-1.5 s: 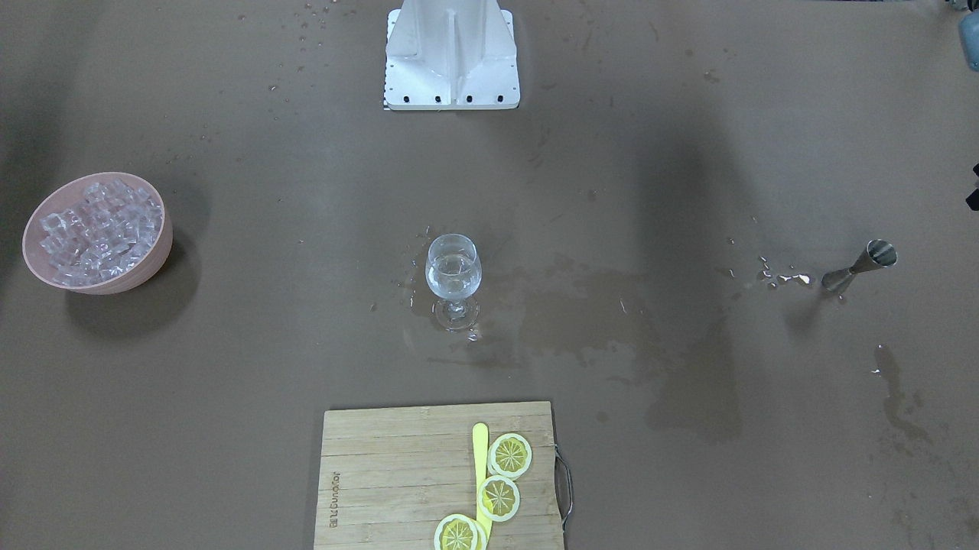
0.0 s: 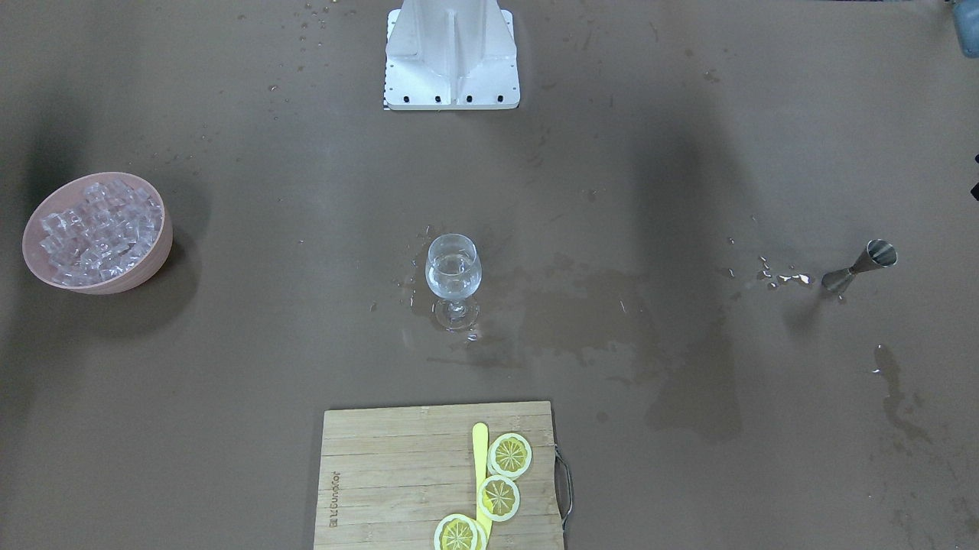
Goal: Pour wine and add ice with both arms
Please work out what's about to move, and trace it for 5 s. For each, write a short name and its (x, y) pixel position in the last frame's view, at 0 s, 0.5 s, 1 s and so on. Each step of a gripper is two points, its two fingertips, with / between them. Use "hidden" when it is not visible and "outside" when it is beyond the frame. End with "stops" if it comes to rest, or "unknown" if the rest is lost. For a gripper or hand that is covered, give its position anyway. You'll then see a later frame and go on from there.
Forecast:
robot's left gripper: outside/(977, 197) outside/(977, 203) outside/(956, 199) outside/(926, 222) (950, 238)/(900, 228) (908, 247)/(860, 237) (912, 267)/(865, 258) (900, 279)/(852, 271) (877, 281)/(830, 272) stops
robot's right gripper: outside outside (48, 247)/outside (86, 233)/(23, 230) (101, 227)/(40, 223) (102, 228)/(42, 223) (114, 241)/(55, 236) (126, 246)/(67, 240) (110, 229)/(50, 221) (92, 221)/(38, 211) (82, 219)/(55, 214)

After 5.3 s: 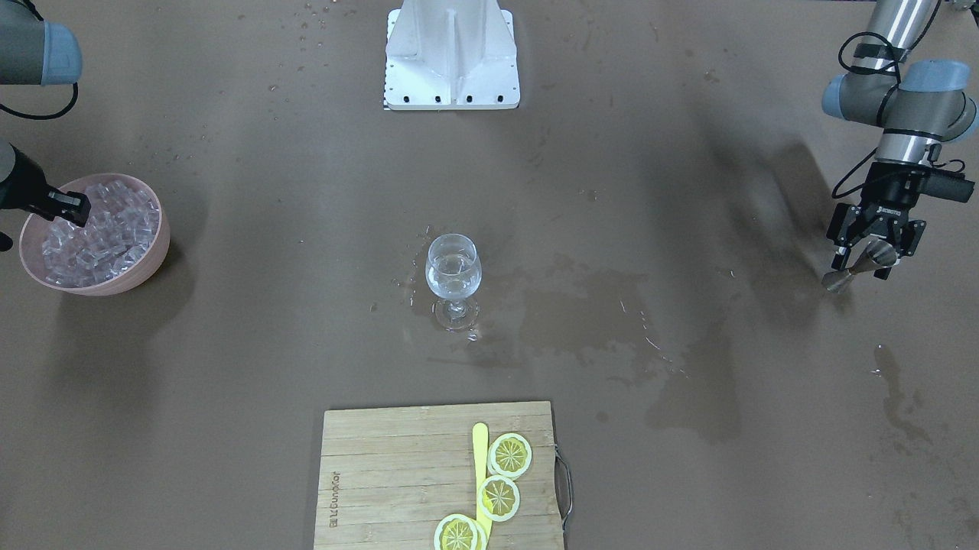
steel jigger: (860, 267) (860, 267) (861, 266) (860, 266) (854, 267) (848, 269) (803, 284) (748, 295) (706, 288) (665, 280) (620, 267)
robot's left gripper: (878, 279)/(837, 271) (873, 285)/(841, 279) (865, 289)/(838, 284) (861, 288)/(841, 285) (856, 288)/(845, 286) (844, 288)/(833, 285) (797, 299)/(785, 296) (728, 329)/(715, 325) (675, 340)/(661, 335) (648, 316)/(633, 309) (610, 301)/(595, 294)
robot's right gripper: (83, 221)/(54, 215) (84, 225)/(54, 219) (83, 229)/(56, 223) (83, 231)/(55, 225) (83, 232)/(56, 226) (86, 234)/(64, 228) (92, 235)/(69, 230) (96, 237)/(73, 232) (104, 246)/(75, 240) (115, 252)/(76, 246) (118, 263)/(76, 258)

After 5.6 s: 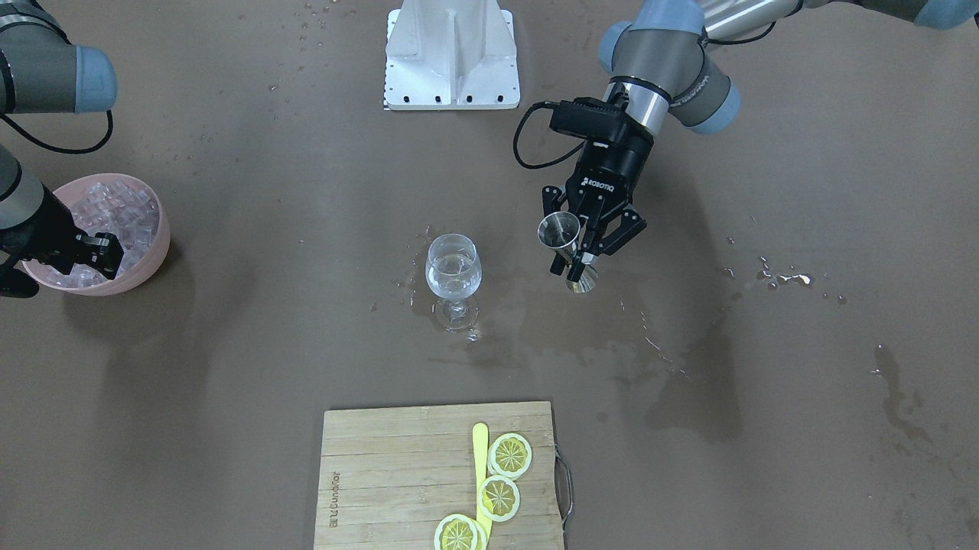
steel jigger: (568, 251) (553, 248) (538, 244) (524, 243) (510, 242) (501, 244) (506, 252) (511, 260) (514, 265) (515, 266) (508, 258)
robot's left gripper: (570, 283)/(557, 277) (548, 275)/(535, 270) (536, 270)/(524, 267) (541, 275)/(530, 272) (520, 265)/(511, 264) (506, 271)/(498, 269) (510, 278)/(502, 276) (524, 291)/(516, 289) (527, 298)/(520, 296) (523, 292)/(517, 291) (517, 283)/(513, 283)
robot's right gripper: (112, 273)/(70, 269) (112, 278)/(70, 273) (111, 278)/(70, 273) (116, 275)/(76, 270) (119, 273)/(79, 269) (118, 265)/(78, 261) (107, 252)/(67, 246) (122, 253)/(83, 248) (134, 260)/(95, 256) stops

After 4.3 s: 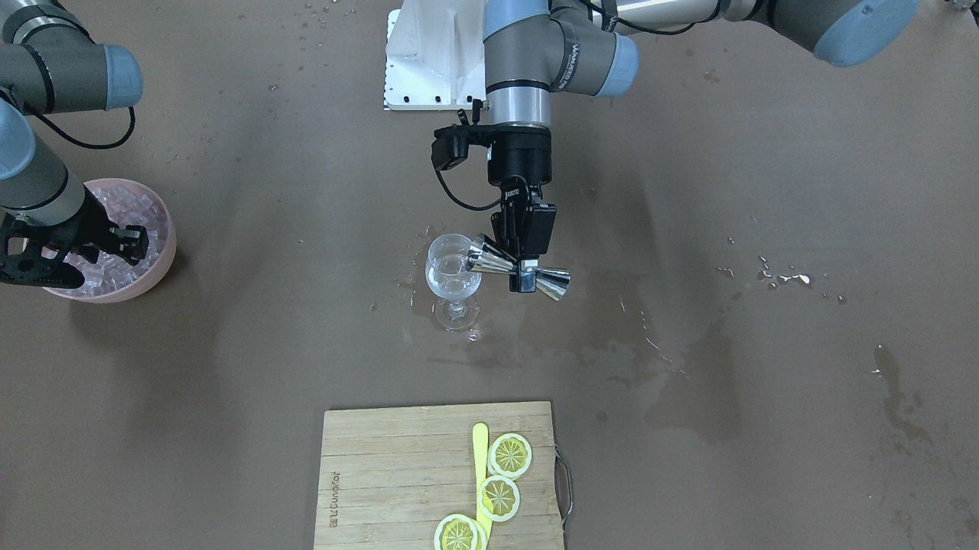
steel jigger: (517, 269) (511, 261) (507, 254) (510, 252) (508, 247) (503, 241) (498, 235) (493, 229) (489, 224) (483, 222) (483, 232)
robot's left gripper: (527, 296)/(520, 295) (520, 287)/(515, 287) (517, 280)/(513, 281) (521, 277)/(517, 278) (511, 263)/(509, 265) (507, 259)/(506, 261) (504, 258)/(505, 260) (502, 257)/(503, 259) (498, 252)/(499, 255) (489, 247)/(487, 249) (483, 257)/(476, 257)
robot's right gripper: (135, 261)/(96, 258) (138, 261)/(98, 258) (141, 261)/(101, 258) (141, 255)/(99, 252) (131, 249)/(90, 245) (142, 240)/(100, 238) (140, 244)/(98, 241) (139, 241)/(97, 239) (147, 234)/(104, 232) (149, 238)/(105, 236) (139, 240)/(114, 238)

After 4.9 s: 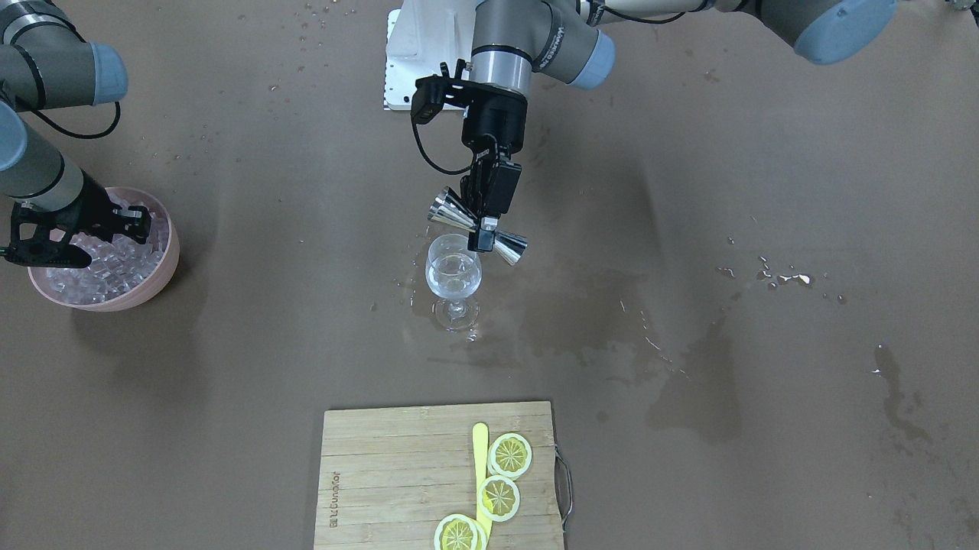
steel jigger: (476, 226) (507, 252) (551, 276) (620, 299) (689, 321) (756, 335) (816, 324) (858, 314) (887, 304) (914, 295) (925, 298)
clear ice cube: hidden hidden (117, 243) (113, 244) (110, 245) (103, 245) (89, 243) (78, 244) (69, 249) (62, 255) (79, 267)
robot's left gripper: (483, 253)/(477, 254) (501, 277)/(491, 274) (566, 317)/(552, 312) (642, 346)/(625, 341) (688, 356)/(670, 351) (757, 359)/(739, 357) (815, 346)/(800, 343) (852, 332)/(838, 329) (880, 319)/(866, 316) (908, 318)/(894, 316) (921, 320)/(907, 319)
robot's right gripper: (144, 239)/(108, 237) (136, 241)/(113, 240) (144, 243)/(107, 241) (134, 245)/(118, 244) (132, 244)/(117, 243) (113, 244)/(98, 243) (99, 239)/(83, 238) (89, 241)/(73, 239) (82, 244)/(66, 243) (75, 253)/(58, 252) (92, 266)/(74, 264)

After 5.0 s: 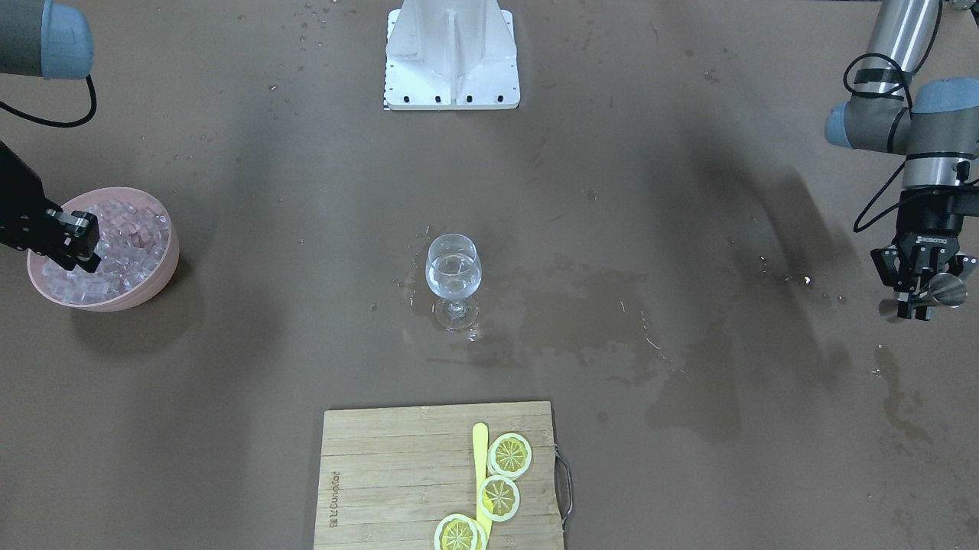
steel jigger: (925, 298) (911, 300) (896, 301) (881, 302) (866, 301) (849, 301) (839, 301) (836, 300) (833, 300) (828, 302) (823, 303)
clear ice cube: (80, 267) (102, 267) (125, 267) (160, 267) (245, 265) (313, 251) (365, 245) (395, 249) (421, 252) (431, 254) (442, 255)
robot's left gripper: (921, 320)/(906, 319) (904, 324)/(889, 323) (887, 326)/(873, 324) (878, 326)/(865, 324) (860, 324)/(847, 322) (838, 323)/(825, 321) (831, 322)/(818, 319) (827, 321)/(814, 317) (827, 320)/(814, 316) (826, 318)/(810, 313) (832, 316)/(809, 309)
robot's right gripper: (93, 266)/(75, 264) (122, 270)/(105, 268) (130, 269)/(113, 267) (172, 268)/(153, 267) (261, 266)/(242, 266) (332, 254)/(313, 255) (378, 243)/(360, 245) (407, 249)/(388, 251) (435, 256)/(417, 258) (450, 257)/(432, 258) (453, 257)/(435, 258)

